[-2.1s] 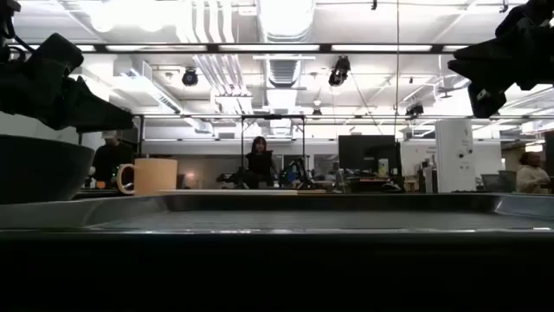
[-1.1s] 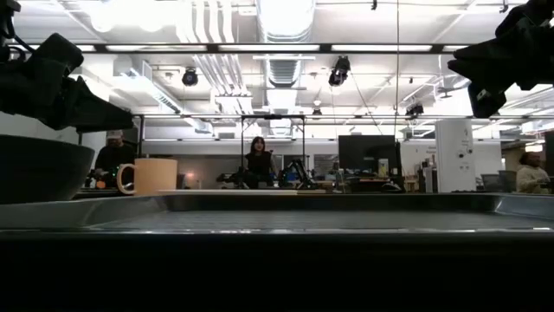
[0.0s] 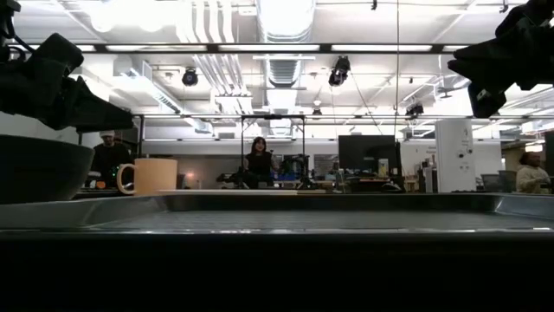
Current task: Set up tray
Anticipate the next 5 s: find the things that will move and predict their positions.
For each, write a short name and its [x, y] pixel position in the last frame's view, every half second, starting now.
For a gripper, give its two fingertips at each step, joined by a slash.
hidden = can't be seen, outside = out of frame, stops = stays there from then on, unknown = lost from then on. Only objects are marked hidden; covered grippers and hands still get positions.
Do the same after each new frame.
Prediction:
peach mug: [151, 177] [151, 177] [151, 177] [151, 177] [151, 177] [151, 177] [151, 177] [148, 176] [144, 175] [155, 147] [172, 112]
robot's left gripper: [127, 116]/[127, 113] [127, 116]/[127, 113] [128, 107]/[128, 103] [127, 73]/[137, 73] [147, 129]/[160, 131] [155, 138]/[166, 139] [149, 145]/[161, 146] [153, 151]/[165, 151] [152, 155]/[153, 155] [160, 119]/[160, 119] [178, 50]/[178, 50]
robot's right gripper: [452, 58]/[448, 65] [452, 55]/[447, 62] [445, 65]/[440, 73] [444, 79]/[437, 89] [445, 88]/[438, 97] [449, 108]/[441, 116] [449, 118]/[442, 124] stops

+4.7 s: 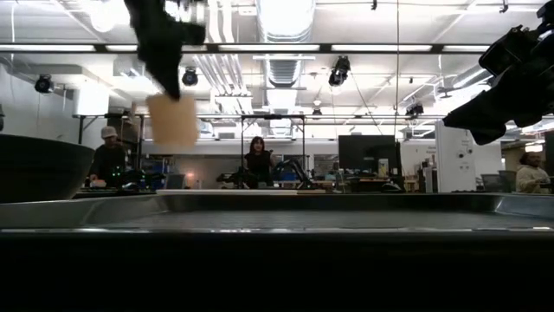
peach mug: [169, 121] [174, 106] [175, 131] [175, 156] [176, 172] stops
robot's left gripper: [178, 81]/[178, 81] [184, 64]/[184, 64] [200, 85]/[200, 85] [186, 128]/[186, 128] [184, 128]/[183, 127] [209, 48]/[209, 45] [183, 113]/[180, 115] [163, 149]/[151, 151] [156, 162]/[140, 163] [168, 171]/[153, 174] [173, 193]/[159, 195]
robot's right gripper: [447, 119]/[443, 123] [447, 119]/[443, 123] [447, 119]/[443, 123] [447, 119]/[443, 123] [455, 118]/[449, 123] [430, 86]/[425, 92] [415, 95]/[409, 102] [413, 115]/[407, 121] stops

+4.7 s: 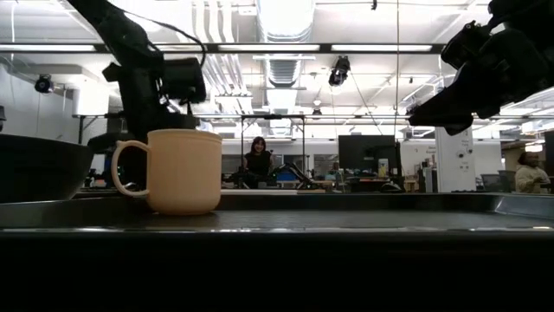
white plate: [228, 193] [224, 180] [221, 167] [251, 139] [304, 102] [345, 84] [342, 138] [343, 179] [345, 199] [345, 208] [345, 208]
robot's left gripper: [163, 185]/[148, 187] [172, 195]/[168, 195] [172, 156]/[172, 156] [240, 20]/[240, 20] outside [286, 46]/[286, 46] [275, 141]/[275, 141] [246, 146]/[244, 146] [249, 134]/[237, 129] [149, 10]/outside outside
robot's right gripper: [413, 115]/[408, 122] [413, 116]/[408, 122] [413, 118]/[409, 123] [421, 139]/[418, 142] [426, 164]/[425, 163] [421, 160]/[423, 159] stops

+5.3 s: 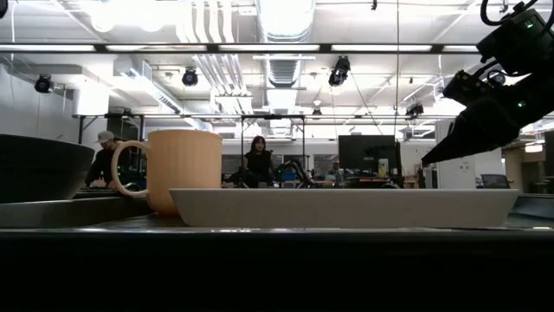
dark bowl: [26, 170] [26, 170] [20, 139] [14, 108] [126, 69] [252, 50] [306, 114] [311, 156] [317, 156] stops
robot's left gripper: outside outside outside outside outside outside [286, 65]/[286, 65] [285, 113]/[284, 113] [308, 19]/[306, 5] outside outside
robot's right gripper: [423, 162]/[422, 163] [423, 163]/[422, 162] [423, 163]/[422, 162] [423, 163]/[421, 162] [423, 163]/[422, 163] [425, 166]/[424, 166] [425, 166]/[425, 166] [426, 166]/[425, 167] [434, 165]/[429, 169] [504, 136]/[478, 148] [514, 183]/[485, 189]

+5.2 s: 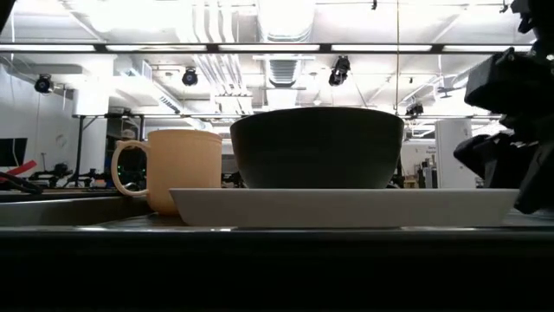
white plate: [345, 208] [328, 206] [319, 208] stops
dark bowl: [317, 156] [303, 153] [295, 155] stops
robot's right gripper: [514, 210]/[485, 213] [481, 195]/[454, 200] [522, 182]/[492, 186] [517, 120]/[486, 131] [531, 142]/[499, 150] [533, 153]/[501, 159] [542, 176]/[511, 180] [542, 172]/[511, 177] [519, 166]/[497, 169] [504, 148]/[479, 153] [451, 83]/[434, 93]

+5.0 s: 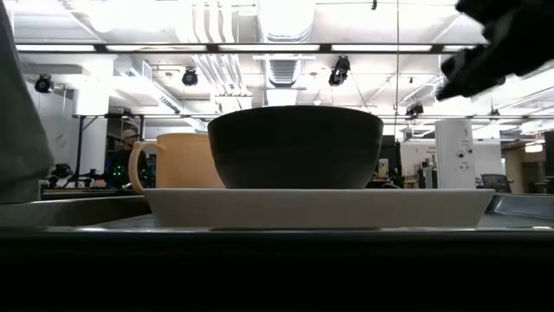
gray cloth napkin: [12, 121] [97, 80] [174, 48] [219, 52] [265, 55] [285, 57] [288, 60] [295, 60] [306, 57] [323, 58] [424, 50]
robot's right gripper: [451, 83]/[434, 93] outside/[404, 19] outside outside/[320, 3] outside/[282, 9] outside outside/[290, 0] outside outside/[287, 7] [293, 3]/[293, 3] outside

